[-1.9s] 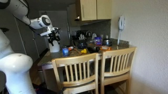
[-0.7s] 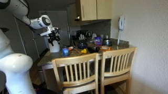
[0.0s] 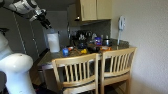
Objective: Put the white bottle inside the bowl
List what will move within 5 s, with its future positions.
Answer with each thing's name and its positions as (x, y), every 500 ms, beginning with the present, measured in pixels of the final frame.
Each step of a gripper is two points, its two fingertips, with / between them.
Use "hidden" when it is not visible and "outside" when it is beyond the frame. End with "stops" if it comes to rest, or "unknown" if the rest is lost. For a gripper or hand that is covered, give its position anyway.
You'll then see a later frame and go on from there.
gripper: (51, 28)/(48, 29) (56, 27)/(54, 28) (67, 30)/(65, 30) (69, 37)/(67, 37) (71, 39)/(69, 40) (70, 42)/(67, 42) (70, 43)/(67, 43) (70, 44)/(67, 45) (71, 47)/(69, 47) (72, 48)/(70, 49) (72, 49)/(70, 50)

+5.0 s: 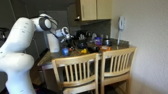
white bottle with orange label: (71, 49) (71, 49) (71, 49) (71, 49) (71, 49) (71, 49) (71, 47) (70, 37) (75, 32) (77, 33) (78, 36)
gripper: (72, 49)/(70, 50) (72, 49)/(70, 50) (72, 49)/(70, 50) (72, 49)/(70, 50) (72, 49)/(70, 50) (72, 50)/(71, 50) (72, 48)/(71, 48) (71, 37)/(70, 38) (75, 30)/(75, 30) (80, 35)/(80, 36) (80, 38)/(81, 38)

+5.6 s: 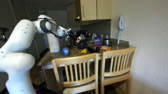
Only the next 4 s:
white bottle with orange label: (79, 39) (80, 39) (81, 40) (82, 43) (82, 43) (82, 44) stops
gripper: (79, 39)/(80, 39) (80, 37)/(80, 37) (81, 40)/(81, 40) (83, 42)/(83, 42) (82, 43)/(83, 42) (81, 43)/(82, 42) (77, 37)/(78, 37) (72, 28)/(70, 28) (69, 30)/(67, 29)

